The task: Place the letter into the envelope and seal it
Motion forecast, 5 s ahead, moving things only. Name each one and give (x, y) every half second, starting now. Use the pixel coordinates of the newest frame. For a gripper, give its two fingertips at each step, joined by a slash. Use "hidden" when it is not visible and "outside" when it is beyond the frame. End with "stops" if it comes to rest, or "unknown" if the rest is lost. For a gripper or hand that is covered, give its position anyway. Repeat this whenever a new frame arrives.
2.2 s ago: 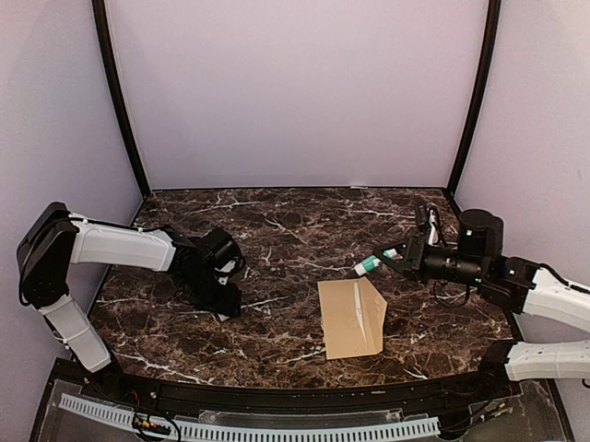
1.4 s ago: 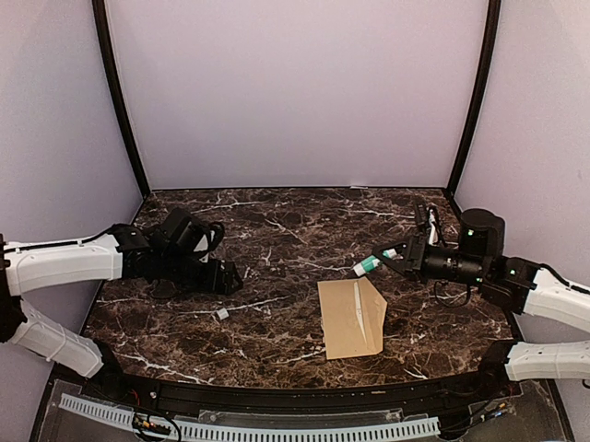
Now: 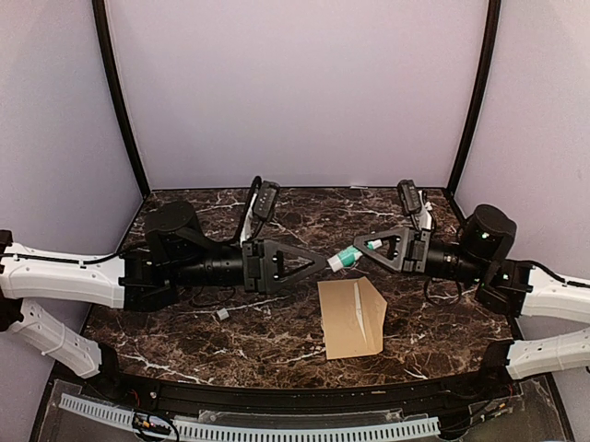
green and white glue stick: (352, 254) (349, 248) (341, 248) (343, 250) (326, 282) (308, 304) (298, 329) (299, 336) (298, 338) (306, 309) (308, 278)
robot's left gripper: (320, 256)/(324, 259) (325, 263)/(331, 265) (333, 259)/(337, 259) (336, 261)/(338, 261) (317, 291)/(320, 292) (294, 309)/(297, 311) (283, 335)/(285, 338) (286, 340)/(287, 343) (286, 341)/(287, 343) (280, 296)/(288, 307) (278, 251)/(287, 251)
robot's right gripper: (355, 243)/(354, 244) (352, 236)/(351, 237) (342, 237)/(341, 237) (346, 240)/(344, 241) (350, 254)/(359, 250) (355, 275)/(365, 257) (326, 337)/(325, 314) (315, 351)/(313, 337) (306, 349)/(306, 346) (314, 330)/(314, 326) (309, 284)/(311, 281)

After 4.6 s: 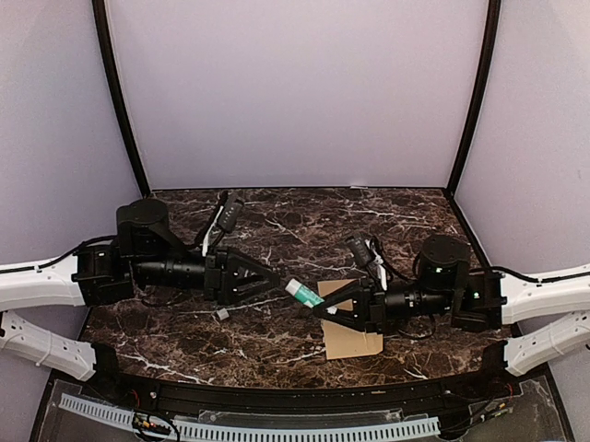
green and white glue stick: (309, 297) (308, 270) (308, 260) (308, 256) (308, 257) (308, 266) (307, 269) (310, 272) (314, 278) (309, 284) (297, 279)
robot's left gripper: (272, 272)/(279, 280) (286, 256)/(298, 256) (306, 253)/(313, 250) (311, 255)/(315, 253) (312, 256)/(315, 255) (309, 263)/(313, 261) (307, 266)/(313, 264) (311, 270)/(316, 268) (319, 276)/(322, 276) (318, 287)/(317, 290) (294, 269)/(298, 269)
robot's right gripper: (315, 311)/(316, 307) (308, 282)/(310, 279) (307, 273)/(310, 270) (308, 269)/(311, 266) (309, 274)/(312, 271) (321, 294)/(335, 284) (306, 302)/(323, 291) (303, 295)/(310, 291) (310, 304)/(313, 300) (306, 321)/(305, 316) (309, 318)/(320, 301)

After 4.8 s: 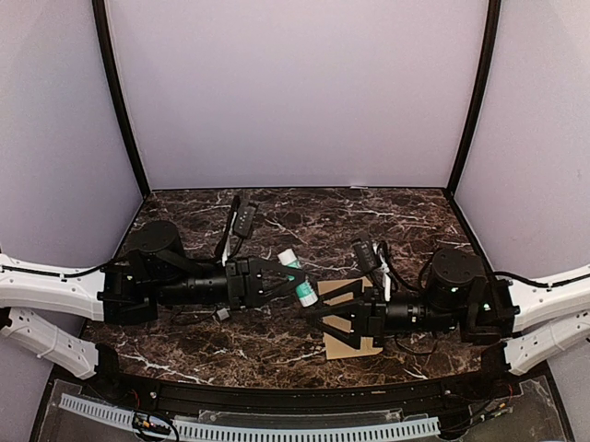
green and white glue stick: (298, 278) (294, 280) (295, 283) (295, 283) (297, 286) (294, 295) (274, 278) (274, 280) (275, 280) (279, 283) (279, 284)
robot's left gripper: (301, 273)/(303, 274) (289, 278)/(294, 278) (296, 282)/(302, 281) (296, 282)/(302, 282) (301, 286)/(305, 287) (300, 295)/(299, 299) (278, 274)/(279, 276) (275, 277)/(279, 276) (278, 278)/(282, 277) (281, 283)/(286, 282) (281, 283)/(286, 282)
robot's right gripper: (308, 318)/(315, 302) (301, 312)/(315, 300) (290, 307)/(300, 299) (292, 307)/(299, 302) (295, 311)/(299, 306) (294, 327)/(292, 324) (299, 320)/(303, 306) (277, 314)/(297, 299) (278, 312)/(292, 302) (272, 310)/(286, 301) (273, 311)/(287, 302)

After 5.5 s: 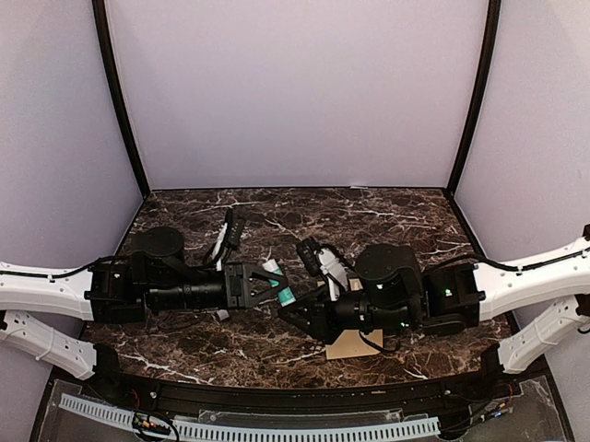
green and white glue stick: (279, 284) (288, 285) (284, 283) (279, 279) (286, 285) (290, 285) (292, 279) (292, 279) (292, 278) (294, 280) (294, 289)
robot's left gripper: (282, 284)/(286, 283) (291, 285)/(293, 286) (293, 286)/(292, 289) (276, 276)/(280, 276) (290, 287)/(294, 287) (292, 290)/(296, 290) (295, 281)/(299, 283) (299, 276)/(302, 276) (298, 278)/(300, 278) (299, 280)/(302, 280) (302, 287)/(301, 289)
robot's right gripper: (281, 311)/(287, 306) (292, 313)/(294, 309) (296, 320)/(294, 316) (296, 314)/(305, 303) (287, 303)/(298, 295) (288, 306)/(292, 302) (289, 298)/(293, 294) (290, 295)/(293, 292) (293, 307)/(301, 300) (296, 306)/(299, 303) (298, 314)/(297, 312)

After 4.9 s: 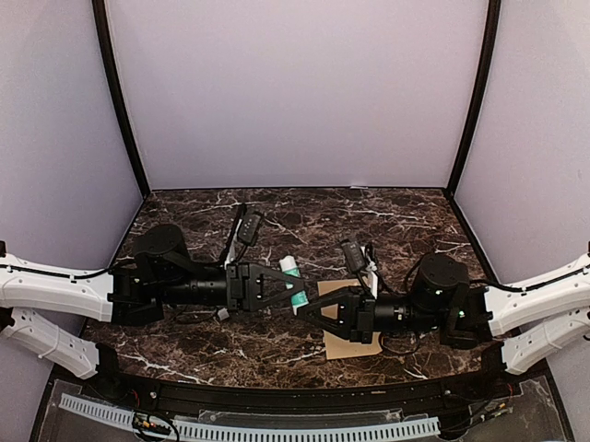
green and white glue stick: (296, 285) (290, 298) (272, 286) (268, 285) (274, 290) (278, 290) (280, 290) (282, 290) (279, 285) stops
robot's left gripper: (302, 285)/(303, 286) (300, 297)/(295, 301) (269, 270)/(271, 270) (272, 286)/(278, 285) (276, 287)/(281, 286) (279, 290)/(284, 288) (291, 288)/(293, 288) (290, 291)/(288, 292) (277, 277)/(280, 275) (281, 282)/(284, 279) (283, 286)/(286, 284)
robot's right gripper: (299, 310)/(299, 307) (296, 328)/(292, 326) (325, 310)/(319, 301) (277, 315)/(293, 306) (270, 315)/(284, 308) (275, 313)/(280, 311) (286, 311)/(288, 309) (289, 319)/(287, 317) (289, 314)/(296, 304) (277, 316)/(293, 306) (278, 311)/(286, 306)

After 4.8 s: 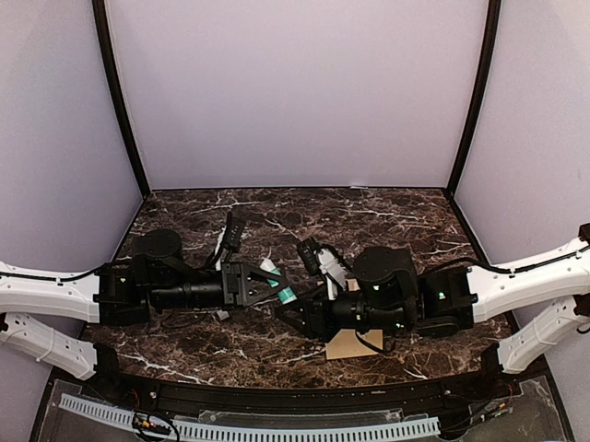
green and white glue stick: (279, 283) (282, 284) (283, 285) (279, 280) (278, 275) (279, 275) (274, 270) (269, 264) (266, 260) (274, 266) (281, 272)
robot's left gripper: (283, 285)/(286, 283) (285, 287)/(288, 285) (290, 288)/(290, 289) (282, 276)/(284, 275) (282, 276)/(284, 275) (283, 279)/(285, 277) (291, 281)/(291, 282) (274, 259)/(273, 260) (272, 265)/(273, 263) (285, 276)/(287, 275) (287, 278)/(288, 276)
robot's right gripper: (277, 312)/(288, 304) (282, 314)/(286, 310) (286, 318)/(286, 315) (296, 309)/(302, 298) (283, 308)/(294, 296) (286, 301)/(290, 297) (299, 301)/(298, 300) (305, 293)/(305, 287) (280, 303)/(294, 289) (288, 292)/(296, 284) (294, 291)/(299, 285)

